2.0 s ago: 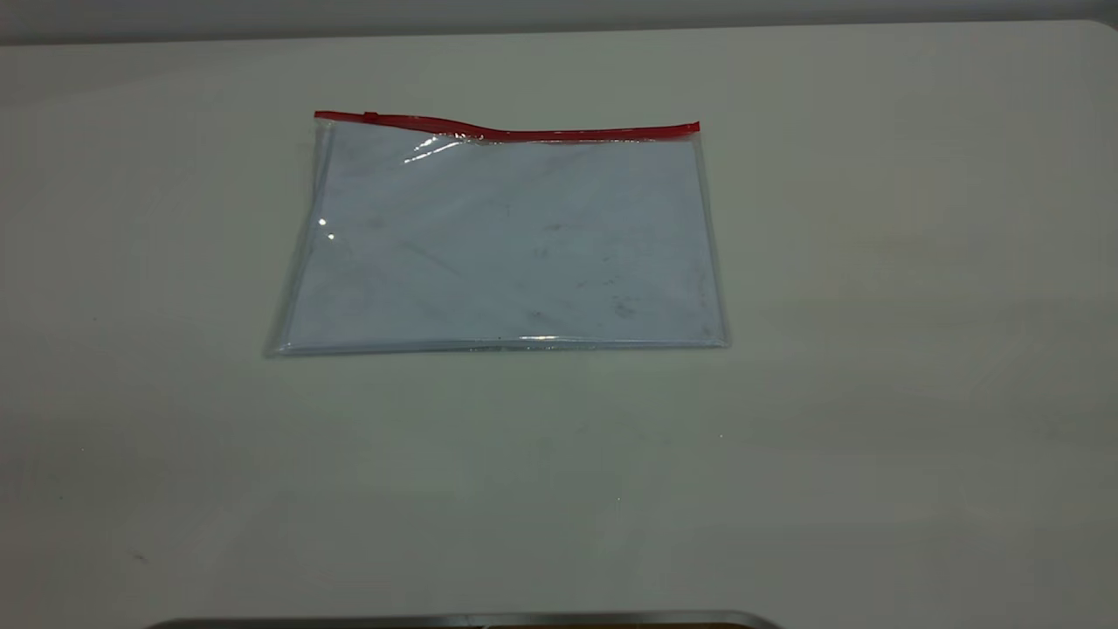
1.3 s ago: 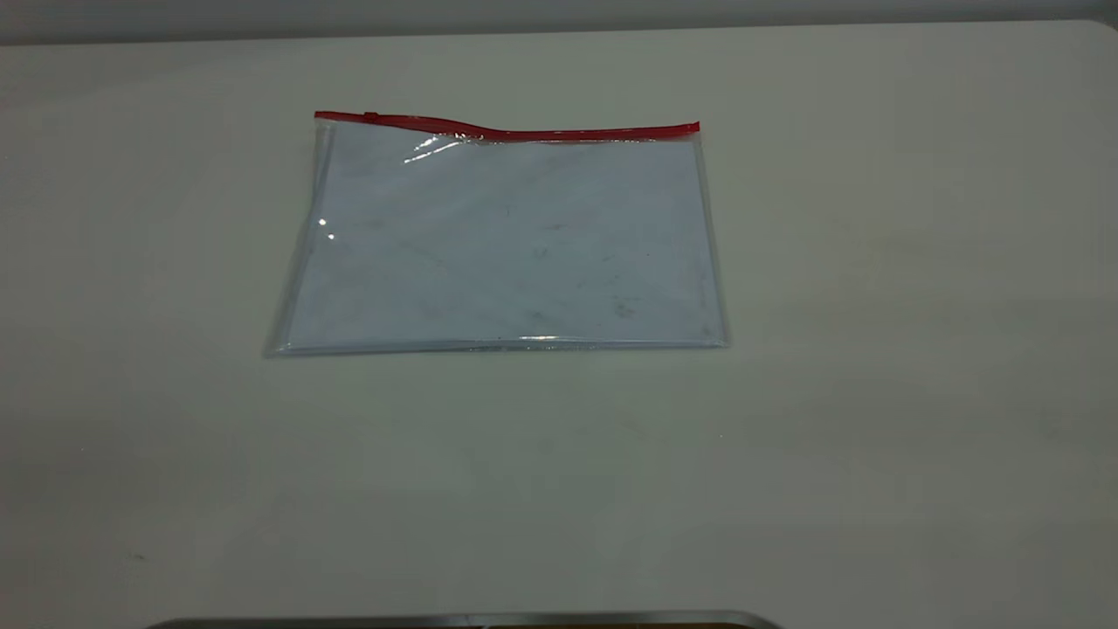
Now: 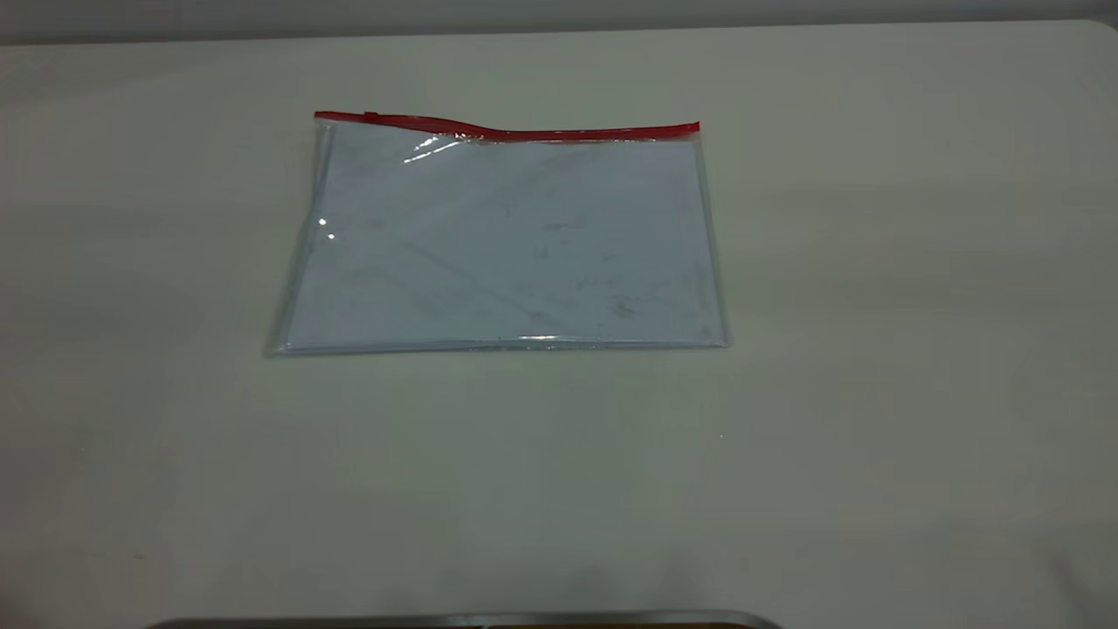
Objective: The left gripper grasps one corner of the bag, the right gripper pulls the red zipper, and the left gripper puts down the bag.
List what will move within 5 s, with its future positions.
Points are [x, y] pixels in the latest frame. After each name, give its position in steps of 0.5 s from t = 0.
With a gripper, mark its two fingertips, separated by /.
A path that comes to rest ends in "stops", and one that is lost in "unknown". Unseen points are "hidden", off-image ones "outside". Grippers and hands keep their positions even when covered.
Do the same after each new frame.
clear plastic bag with red zipper: [503, 239] [503, 239] [503, 239] [503, 239] [503, 239] [514, 255] [545, 302] [542, 357] [556, 358] [562, 347] [562, 344]
robot's left gripper: outside outside [62, 26]/[137, 35] [236, 98]/[283, 95] [311, 168]/[347, 161] [360, 159]/[375, 155] [401, 169]/[402, 169] [407, 232]/[407, 234] [454, 211]/[453, 214] [463, 195]/[463, 198] [463, 194]/[463, 197]
robot's right gripper: outside outside [606, 73]/[650, 68] [559, 30]/[601, 31] [557, 31]/[600, 33] [557, 33]/[599, 36] [538, 66]/[571, 59] [493, 77]/[523, 73] [459, 126]/[487, 124] [467, 157]/[493, 157] [463, 140]/[487, 143]

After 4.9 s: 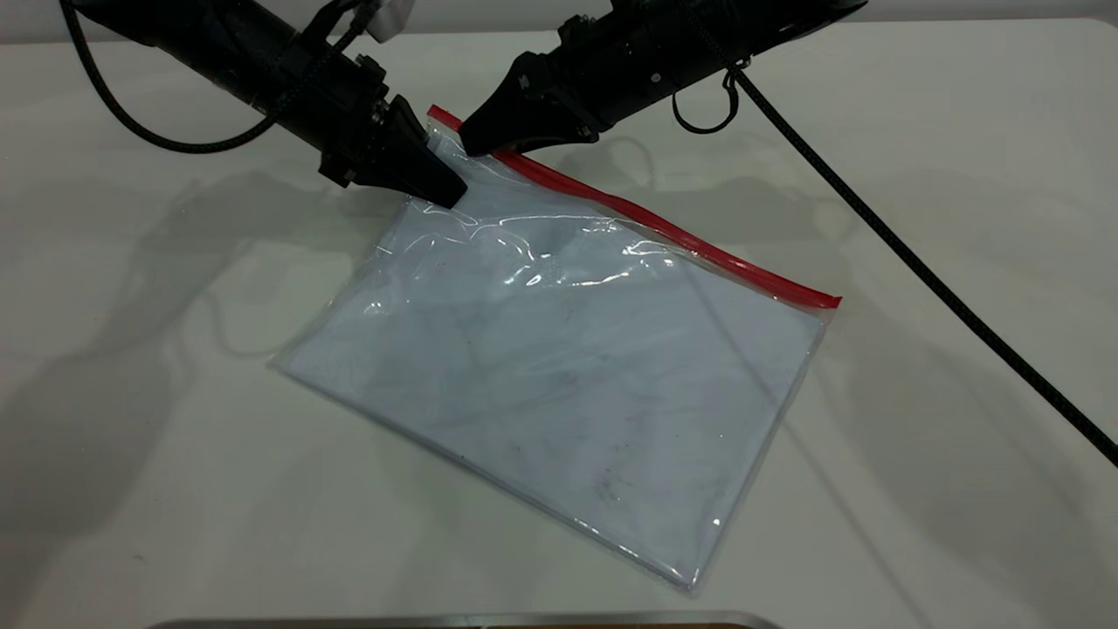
clear plastic bag with red zipper: [562, 344] [561, 341] [536, 314] [510, 287] [497, 268] [488, 252] [479, 236] [474, 229] [506, 279] [510, 301] [510, 302]
robot's left gripper: [463, 194]/[463, 197] [465, 191]/[465, 194] [460, 163]/[460, 166] [449, 89]/[449, 91] [455, 63]/[455, 65] [430, 31]/[431, 33] [430, 34]/[430, 36] [420, 51]/[421, 52] [439, 119]/[453, 106] outside outside
robot's right gripper: [462, 142]/[488, 145] [475, 146]/[478, 146] [489, 133]/[491, 133] [525, 109]/[527, 110] [569, 132]/[571, 132] [673, 217]/[675, 216] [731, 272]/[732, 271] [713, 158]/[724, 152] outside outside outside

